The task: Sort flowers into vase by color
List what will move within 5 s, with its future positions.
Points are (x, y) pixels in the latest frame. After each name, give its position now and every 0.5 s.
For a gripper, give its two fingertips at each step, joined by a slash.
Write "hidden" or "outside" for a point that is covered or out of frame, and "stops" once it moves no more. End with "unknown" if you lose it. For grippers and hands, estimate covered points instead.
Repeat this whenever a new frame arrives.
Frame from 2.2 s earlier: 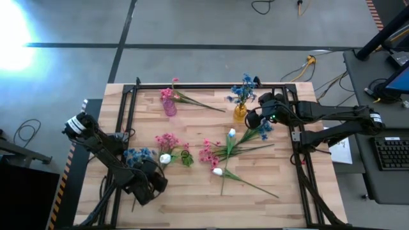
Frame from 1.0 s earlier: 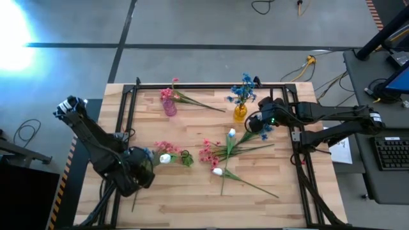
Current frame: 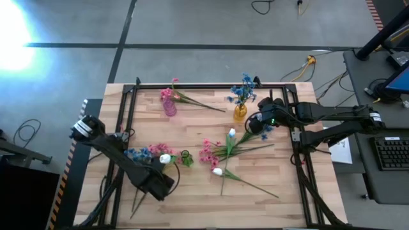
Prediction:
pink flower bunch: (153, 174) (152, 174) (152, 174) (151, 174) (151, 174) (153, 173) (153, 174) (153, 175) (153, 174) (151, 166) (153, 135)
robot's left gripper: (155, 172)/(162, 177) (152, 176)/(159, 181) (150, 176)/(157, 180) (148, 175)/(155, 180) (151, 177)/(156, 180) (153, 179)/(153, 179) (151, 176)/(157, 181) (153, 178)/(159, 182) (154, 180)/(154, 180) (146, 176)/(146, 177) (152, 149)/(152, 149)

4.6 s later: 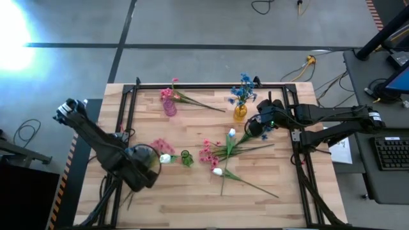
pink flower bunch: (151, 164) (154, 127) (146, 98) (151, 84) (163, 72) (167, 63) (159, 66) (161, 69) (163, 73) (163, 76) (165, 78)
robot's left gripper: (145, 172)/(145, 172) (150, 143)/(150, 143) (148, 113)/(148, 113) (151, 97)/(151, 97) (168, 83)/(168, 83) (168, 71)/(168, 71) (162, 77)/(162, 77) (163, 78)/(163, 78) (165, 79)/(165, 79) (165, 84)/(165, 84) (164, 84)/(166, 86)
robot's right gripper: (248, 120)/(258, 111) (249, 121)/(258, 112) (246, 121)/(255, 112) (241, 124)/(247, 112) (240, 128)/(245, 117) stops

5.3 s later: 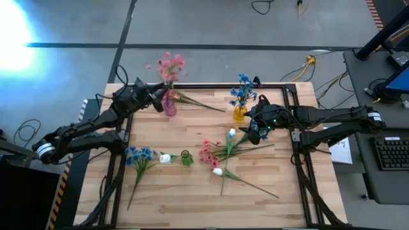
white tulip: (176, 158) (176, 158) (176, 158) (176, 158) (176, 158) (176, 158) (177, 159) (176, 161) (178, 160) (188, 154) (193, 152)
robot's left gripper: (164, 84)/(168, 88) (159, 91)/(165, 96) (157, 103)/(162, 107) (151, 124)/(157, 128) (150, 139)/(156, 144) (151, 148)/(158, 154) (151, 151)/(158, 158) (146, 158)/(153, 165) (137, 170)/(145, 176) (134, 175)/(142, 181) (131, 177)/(139, 182)
robot's right gripper: (239, 128)/(243, 115) (239, 128)/(243, 115) (239, 128)/(243, 116) (243, 133)/(248, 123) (248, 146)/(253, 136) (253, 160)/(258, 150) (251, 168)/(253, 156) (245, 169)/(248, 156) stops

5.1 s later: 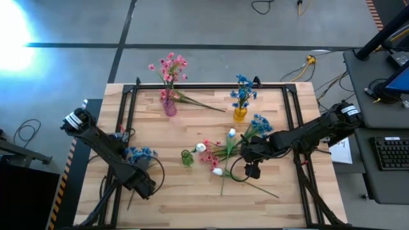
blue flower bunch: (139, 171) (139, 171) (142, 169) (142, 169) (146, 171) (154, 160) (159, 143) (158, 134) (155, 126) (153, 119) (155, 105)
robot's left gripper: (132, 178)/(139, 183) (136, 178)/(141, 180) (139, 179)/(139, 179) (140, 180)/(140, 180) (143, 181)/(143, 181) (154, 170)/(154, 170) (160, 155)/(160, 155) (160, 147)/(160, 147) (161, 136)/(161, 136) (161, 129)/(161, 129) (168, 116)/(168, 116)
robot's right gripper: (245, 168)/(247, 156) (244, 168)/(247, 156) (244, 168)/(246, 156) (244, 168)/(246, 156) (243, 168)/(245, 156) (242, 168)/(244, 155) (240, 168)/(242, 155) (240, 167)/(241, 154) (238, 165)/(238, 152) (238, 156)/(239, 142) (234, 147)/(235, 132)

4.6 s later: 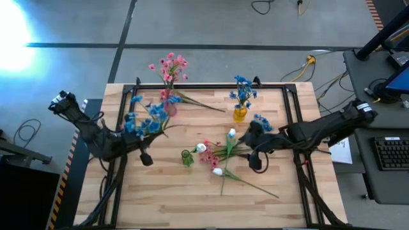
blue flower bunch: (153, 118) (156, 102) (169, 104) (183, 107) (193, 110) (203, 113) (210, 109) (216, 102) (233, 99) (253, 96) (255, 98)
robot's left gripper: (163, 129)/(163, 129) (170, 113)/(170, 113) (180, 112)/(180, 112) (196, 116)/(196, 116) (205, 119)/(205, 119) (211, 121)/(211, 121) (210, 120)/(211, 121) (199, 111)/(204, 121) (177, 111)/(180, 122) (174, 117)/(178, 127) (172, 116)/(175, 126)
robot's right gripper: (237, 154)/(238, 140) (232, 145)/(233, 129) (224, 132)/(227, 113) (203, 126)/(206, 108) (201, 130)/(203, 111) (199, 128)/(202, 110) (200, 122)/(201, 117) (205, 113)/(206, 113) (225, 101)/(225, 101) (240, 103)/(240, 103) (242, 105)/(242, 105)

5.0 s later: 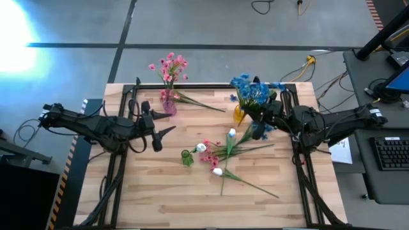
blue flower bunch: (255, 98) (255, 102) (259, 102) (268, 94) (270, 90) (267, 87) (261, 87) (256, 89) (251, 91) (246, 93) (247, 95)
robot's right gripper: (242, 105)/(242, 105) (241, 110)/(241, 109) (247, 108)/(247, 108) (257, 96)/(257, 95) (258, 90)/(258, 90) (255, 87)/(255, 86) (251, 87)/(251, 87) (248, 90)/(248, 89) (245, 92)/(249, 90) (240, 98)/(249, 93) (239, 102)/(251, 94)

